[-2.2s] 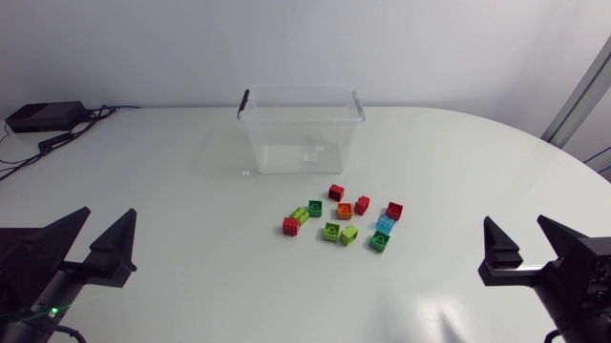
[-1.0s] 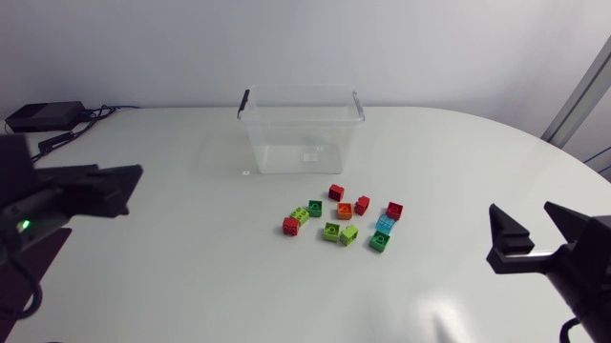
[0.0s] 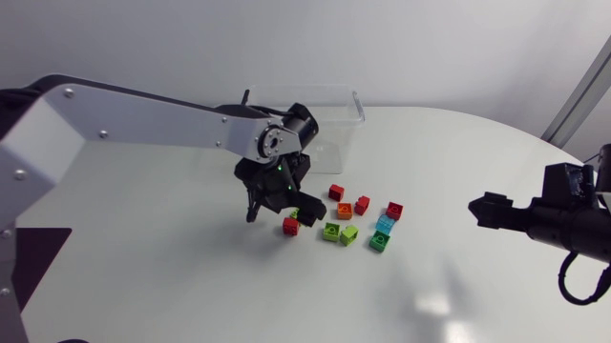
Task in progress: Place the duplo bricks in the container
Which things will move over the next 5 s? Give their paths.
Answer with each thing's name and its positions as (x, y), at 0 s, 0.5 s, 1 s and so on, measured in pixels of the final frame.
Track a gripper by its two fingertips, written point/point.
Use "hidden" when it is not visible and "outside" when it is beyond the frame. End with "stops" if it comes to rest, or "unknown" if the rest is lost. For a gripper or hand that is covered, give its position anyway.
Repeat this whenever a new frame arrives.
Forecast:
red duplo brick: (290, 226) (289, 225) (287, 202) (282, 139) (277, 103) (274, 126) (271, 149) hidden hidden hidden hidden
dark red duplo brick: (394, 211) (394, 211) (394, 211) (394, 210) (392, 197) (389, 166) (387, 134) (366, 93) hidden (312, 159) (312, 159)
robot's left gripper: (276, 216)/(306, 231) (280, 223)/(299, 232) (281, 216)/(292, 221) (278, 131)/(291, 135) (282, 110)/(294, 112) (274, 104)/(299, 107) (270, 64)/(307, 71) (287, 175)/(313, 197) (294, 201)/(316, 225) (289, 216)/(307, 238) (287, 206)/(303, 226)
robot's right gripper: (466, 206)/(508, 216) (439, 203)/(477, 205) (403, 211)/(430, 199) (390, 225)/(413, 210) (389, 220)/(403, 209) (401, 200)/(410, 193) (384, 143)/(394, 136) (347, 99)/(358, 94) (333, 109)/(344, 104) (337, 117)/(367, 104) (376, 205)/(406, 186)

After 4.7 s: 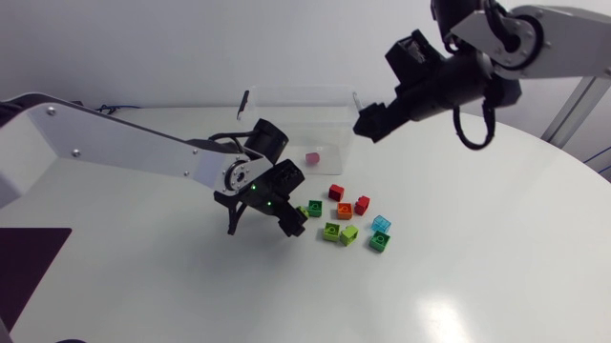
lime duplo brick: (299, 215) hidden hidden (293, 136) (291, 84) (288, 152) (291, 148) (293, 146) (293, 146) hidden hidden
translucent blue duplo brick: (381, 224) (381, 224) (381, 224) (381, 224) (383, 225) (383, 224) hidden hidden (386, 190) (376, 162) (366, 135)
robot's left gripper: (285, 210)/(302, 231) (287, 211)/(302, 230) (291, 219)/(298, 227) (283, 145)/(292, 152) (283, 79)/(294, 83) (274, 100)/(297, 107) (271, 82)/(305, 93) (257, 88)/(295, 109) (272, 172)/(296, 202) (299, 183)/(317, 214) (307, 187)/(318, 217)
robot's right gripper: (353, 135)/(386, 117) (381, 228)/(410, 208) (379, 237)/(406, 220) (375, 226)/(397, 214) (381, 227)/(391, 221) (388, 204)/(397, 199) (377, 229)/(391, 221) (381, 229)/(388, 225) (382, 173)/(391, 170) (364, 123)/(373, 121) (358, 124)/(366, 122)

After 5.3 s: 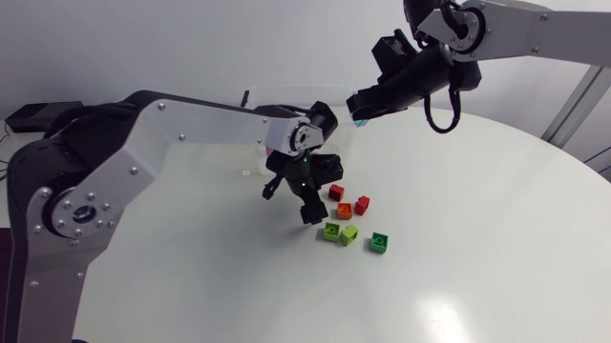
translucent blue duplo brick: (360, 118) (353, 116) (346, 114) (335, 121) (314, 146) (308, 146) (308, 146) hidden hidden hidden hidden
green duplo brick: hidden hidden hidden (300, 169) (295, 104) (289, 123) (279, 158) hidden hidden (272, 165) hidden
green duplo brick: (379, 243) (379, 243) (379, 243) (379, 243) (379, 243) (379, 243) hidden hidden (389, 187) (395, 168) (404, 120)
robot's left gripper: (307, 196)/(316, 225) (311, 205)/(316, 226) (307, 225)/(309, 235) (289, 176)/(293, 188) (293, 98)/(301, 106) (281, 94)/(293, 102) (281, 90)/(310, 111) (291, 168)/(312, 199) (303, 223)/(317, 257) (317, 228)/(331, 259) (328, 241)/(333, 251)
robot's right gripper: (354, 119)/(363, 117) (350, 114)/(358, 113) (346, 108)/(353, 106) (333, 110)/(352, 106) (345, 130)/(379, 119) (362, 228)/(389, 205) (367, 255)/(387, 231) (377, 253)/(385, 244) (387, 203)/(396, 194) (391, 189)/(401, 181) (412, 125)/(423, 120)

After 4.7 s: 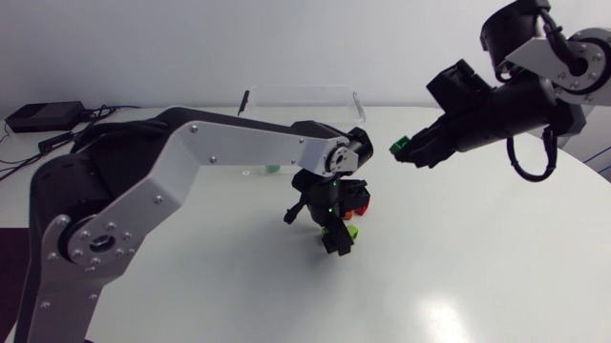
dark red duplo brick: hidden hidden hidden (312, 159) (312, 159) (312, 159) (311, 158) (304, 161) (302, 166) stops
translucent blue duplo brick: hidden hidden hidden (308, 146) (308, 146) (308, 146) (313, 145) (330, 151) (336, 157) stops
green duplo brick: (401, 148) (406, 102) (353, 97) (329, 99) (332, 120) (335, 141) (337, 156) (333, 160) (330, 165) stops
lime duplo brick: (331, 234) hidden hidden (299, 125) hidden hidden hidden (280, 152) (279, 160) stops
lime duplo brick: (349, 234) (350, 234) (350, 234) (350, 234) hidden hidden hidden hidden (347, 240) (351, 179) (340, 126)
robot's left gripper: (321, 230)/(333, 257) (326, 243)/(331, 254) (319, 194)/(326, 206) (292, 132)/(303, 143) (280, 104)/(291, 110) (280, 89)/(290, 93) (277, 100)/(294, 106) (276, 124)/(307, 130) (243, 77)/(282, 72) (237, 123)/(278, 124) (257, 165)/(294, 185)
robot's right gripper: (397, 160)/(407, 153) (399, 113)/(410, 110) (350, 106)/(361, 103) (330, 109)/(340, 106) (327, 117)/(357, 106) (346, 212)/(375, 191) (343, 246)/(368, 225) (338, 246)/(358, 229) (340, 239)/(349, 231) (345, 186)/(356, 178) (333, 120)/(345, 117)

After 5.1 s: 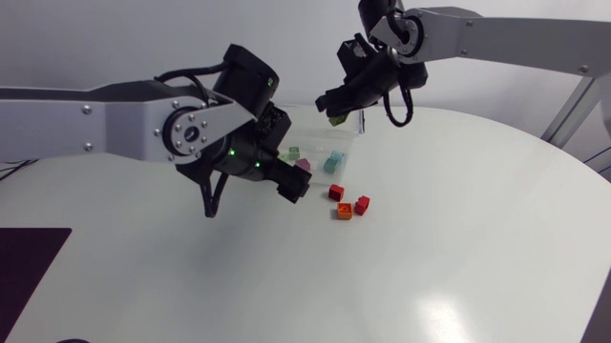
lime duplo brick: (337, 116) hidden hidden (305, 172) (305, 172) (305, 172) (305, 172) (305, 172) (305, 172) (305, 172) (316, 175)
orange duplo brick: (345, 211) (345, 211) (345, 211) (345, 211) (345, 211) (345, 211) (345, 211) (331, 185) (306, 115) (294, 91) (293, 142)
robot's left gripper: (264, 168)/(300, 192) (297, 186)/(327, 214) (320, 184)/(349, 209) (327, 198)/(359, 218) (329, 207)/(359, 224) (332, 216)/(349, 225) (337, 214)/(348, 220) (325, 215)/(337, 221) (310, 134)/(324, 138) (287, 90)/(300, 91) (275, 96)/(309, 102)
robot's right gripper: (330, 115)/(342, 112) (319, 109)/(344, 103) (368, 110)/(402, 103) (395, 169)/(427, 163) (399, 180)/(431, 174) (400, 182)/(431, 176) (400, 182)/(431, 176) (393, 192)/(423, 185) (371, 210)/(398, 199) (356, 207)/(382, 194) (352, 212)/(375, 198)

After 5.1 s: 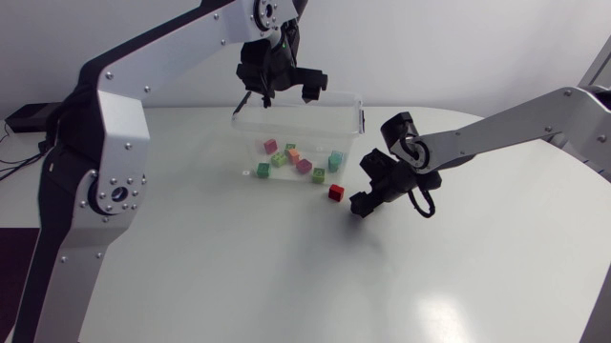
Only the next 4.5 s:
red duplo brick: hidden hidden hidden (334, 119) (325, 141) (320, 153) stops
robot's left gripper: (273, 99)/(308, 105) (255, 65)/(301, 71) (221, 88)/(267, 93) (196, 95)/(245, 99) (188, 102)/(238, 107) (181, 113)/(231, 118) (183, 120)/(232, 125) (177, 123)/(226, 128) (158, 113)/(211, 116) (130, 116)/(186, 119)
robot's right gripper: (352, 213)/(373, 200) (357, 200)/(367, 193) (343, 106)/(356, 101) (319, 124)/(341, 117) (333, 126)/(368, 114) (334, 199)/(363, 184) (325, 200)/(351, 186) (332, 201)/(341, 196) (343, 146)/(351, 142) (319, 110)/(328, 106)

